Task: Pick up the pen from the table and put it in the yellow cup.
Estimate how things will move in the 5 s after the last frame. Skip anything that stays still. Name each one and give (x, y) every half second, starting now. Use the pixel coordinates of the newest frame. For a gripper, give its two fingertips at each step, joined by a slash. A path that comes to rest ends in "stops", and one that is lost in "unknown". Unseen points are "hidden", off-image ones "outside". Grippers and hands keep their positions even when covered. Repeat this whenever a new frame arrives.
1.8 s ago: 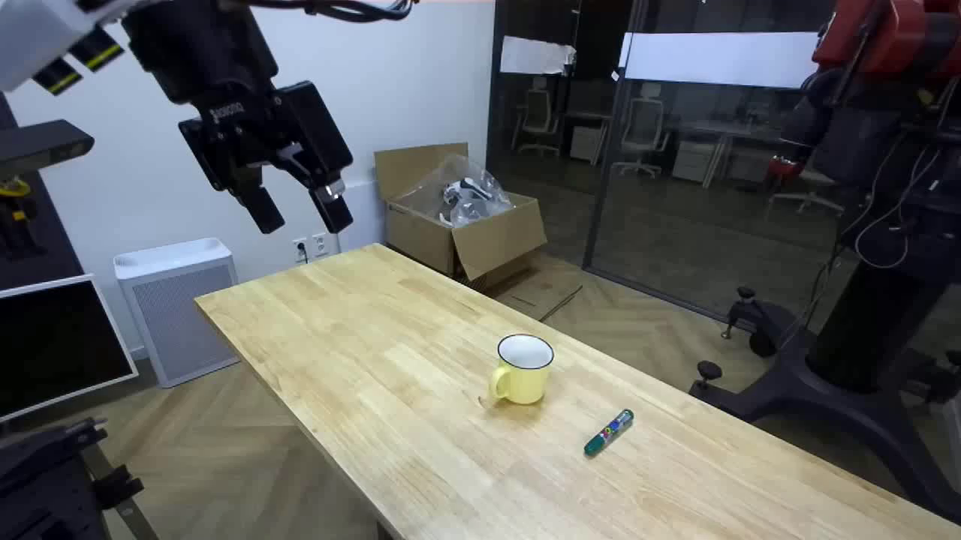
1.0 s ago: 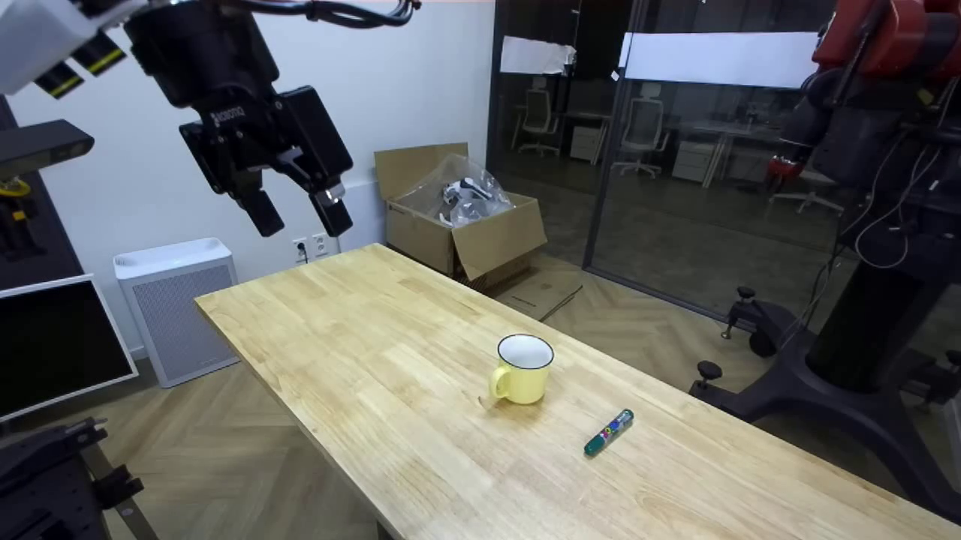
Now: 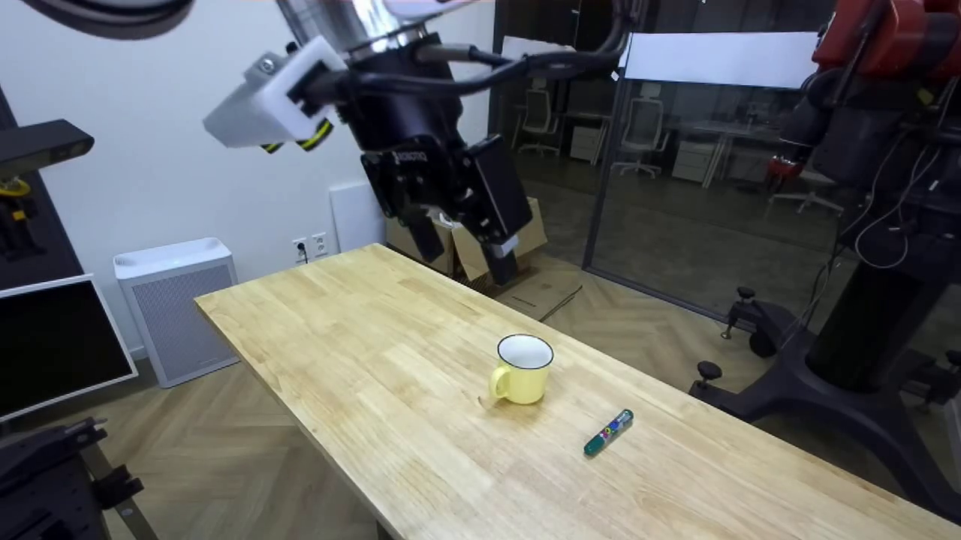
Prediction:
gripper: (507, 273)/(440, 255) (543, 274)/(476, 256) (584, 300)/(516, 272) (631, 327)/(570, 300) (622, 332)/(573, 303) (638, 356)/(587, 327) (633, 387)/(582, 355) (632, 429)/(581, 394) (639, 438)/(586, 405) (638, 441)/(584, 410) (637, 445)/(584, 413)

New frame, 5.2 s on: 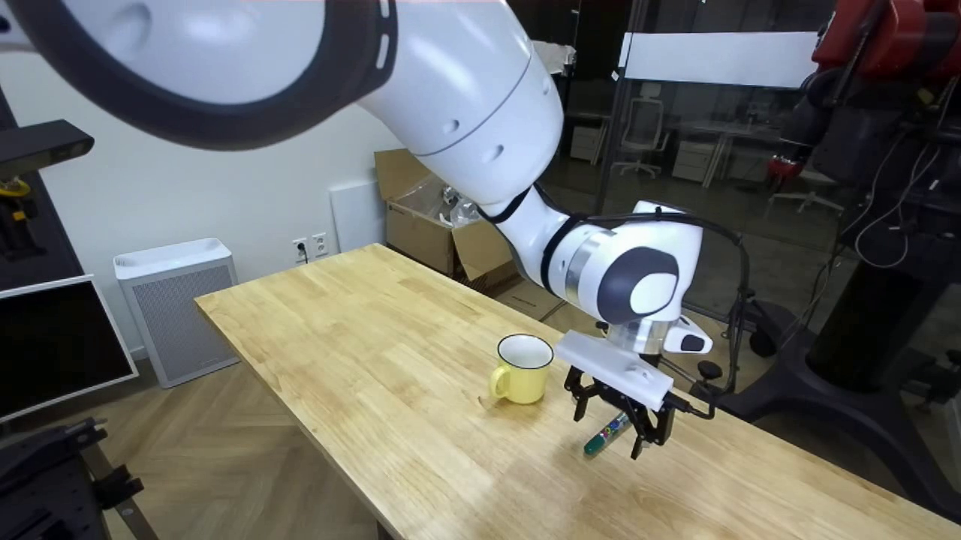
green patterned pen: (608, 432) (608, 432) (617, 435) (626, 425) (610, 387) (567, 353) (554, 345) (575, 355) (571, 345) stops
gripper: (634, 454)/(582, 421) (627, 456)/(594, 434) (619, 452)/(608, 445) (628, 446)/(617, 439) (611, 402)/(600, 397) (559, 363)/(550, 358) (541, 351)/(532, 346) (569, 366)/(559, 361) (570, 358)/(560, 353) (561, 344)/(551, 340) (560, 345)/(550, 341)

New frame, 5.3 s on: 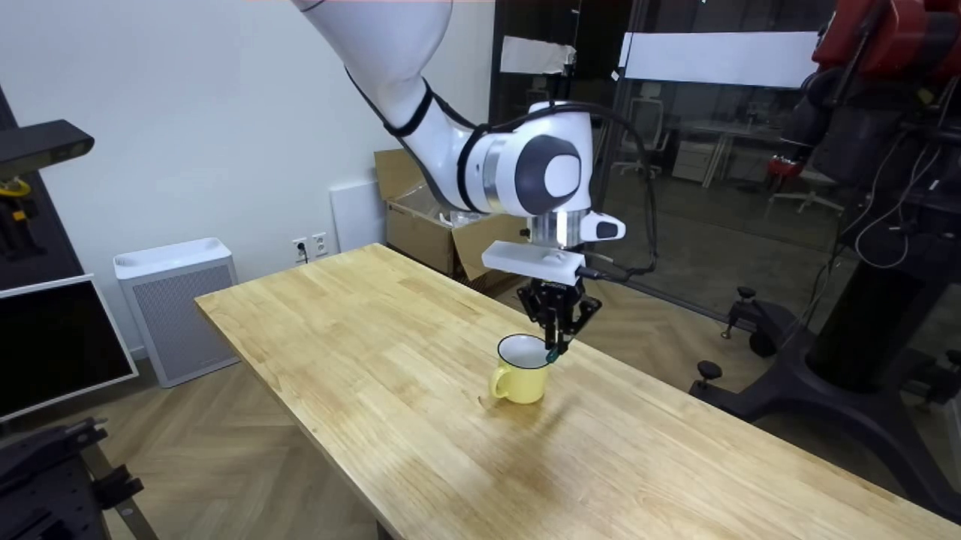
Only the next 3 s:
green patterned pen: (563, 341) (547, 331) (536, 326) (528, 329) (512, 334) (496, 339) (486, 342)
yellow cup: (522, 369) (522, 369) (523, 367) (520, 363) (508, 358) (497, 354) (490, 351)
gripper: (562, 351)/(552, 348) (549, 339)/(540, 337) (537, 335)/(528, 333) (537, 338)/(529, 337) (534, 349)/(508, 345) (504, 334)/(465, 330) (462, 314)/(419, 306)

